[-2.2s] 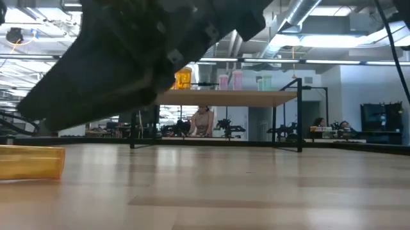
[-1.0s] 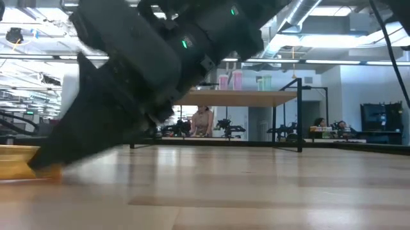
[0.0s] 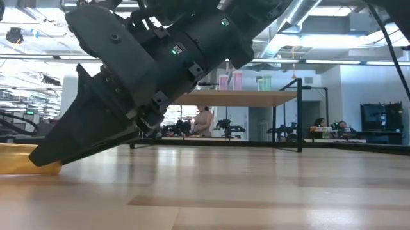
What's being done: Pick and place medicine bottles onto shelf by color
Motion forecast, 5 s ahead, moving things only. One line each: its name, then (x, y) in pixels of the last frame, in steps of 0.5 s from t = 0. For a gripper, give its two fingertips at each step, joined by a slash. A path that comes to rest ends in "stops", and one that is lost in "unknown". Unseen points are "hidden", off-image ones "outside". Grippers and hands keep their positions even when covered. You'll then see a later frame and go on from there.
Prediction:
amber medicine bottle: (22, 159) (33, 98) (99, 60) (166, 22) (178, 13) (177, 10) (176, 6) (177, 3) stops
robot's left gripper: outside outside outside outside (154, 9)/outside (164, 8)/outside (165, 3)/outside (164, 1)/outside outside outside (177, 1)/outside
robot's right gripper: (45, 160)/(58, 161) (63, 99)/(74, 107) (147, 47)/(151, 53) (189, 15)/(192, 23) (189, 12)/(192, 21) (189, 12)/(192, 21) (187, 7)/(190, 16) (187, 0)/(189, 11) stops

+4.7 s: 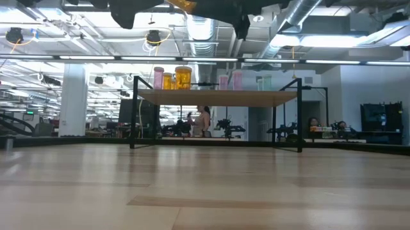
amber medicine bottle: (177, 1) (178, 2) (178, 3) (177, 3) (178, 3) (181, 11) (184, 15) (186, 28) (184, 48) hidden hidden
robot's left gripper: outside (183, 2)/outside outside outside outside (182, 9)/(180, 3) (184, 20)/(184, 16) (190, 27)/(190, 25) (187, 48)/(188, 46) (188, 72)/(189, 71) (188, 77)/(188, 75)
robot's right gripper: outside/(188, 9) (187, 1)/(189, 11) (187, 2)/(190, 13) (187, 2)/(190, 13) (191, 3)/(194, 15) outside/(222, 6) outside outside outside stops

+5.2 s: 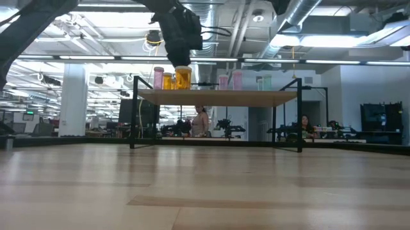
robot's left gripper: (187, 81)/(187, 80) (186, 86)/(185, 85) (187, 86)/(186, 85) (188, 86)/(188, 85) (189, 92)/(189, 91) (186, 93)/(186, 91) (188, 89)/(188, 87) (187, 83)/(187, 81) (186, 69)/(187, 66) (178, 61)/(178, 56) (174, 57)/(175, 53)

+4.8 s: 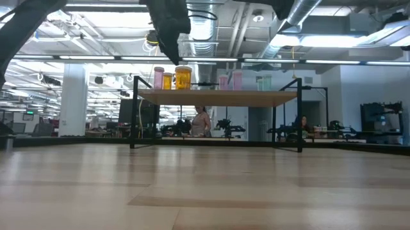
robot's left gripper: (176, 65)/(177, 60) (156, 73)/(155, 70) (155, 87)/(154, 86) (153, 83)/(151, 84) (157, 82)/(154, 83) (159, 87)/(156, 87) (160, 92)/(157, 93) (159, 96)/(157, 97) (161, 94)/(160, 95) (160, 92)/(159, 93) (161, 96)/(160, 96)

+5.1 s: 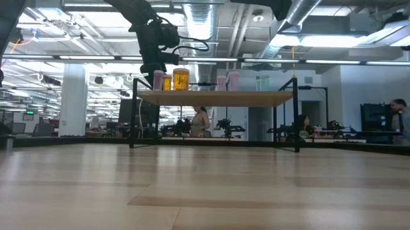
amber medicine bottle: hidden hidden hidden hidden hidden (177, 38) (180, 10) hidden hidden hidden hidden
robot's left gripper: (161, 96)/(160, 96) (161, 96)/(161, 96) (161, 96)/(161, 96) (165, 87)/(165, 87) (161, 74)/(161, 74) (172, 46)/(171, 44) (182, 11)/(178, 7) outside outside outside outside
robot's right gripper: outside/(231, 0) outside/(231, 0) outside/(231, 0) outside/(231, 0) outside outside outside/(227, 1) outside outside outside outside

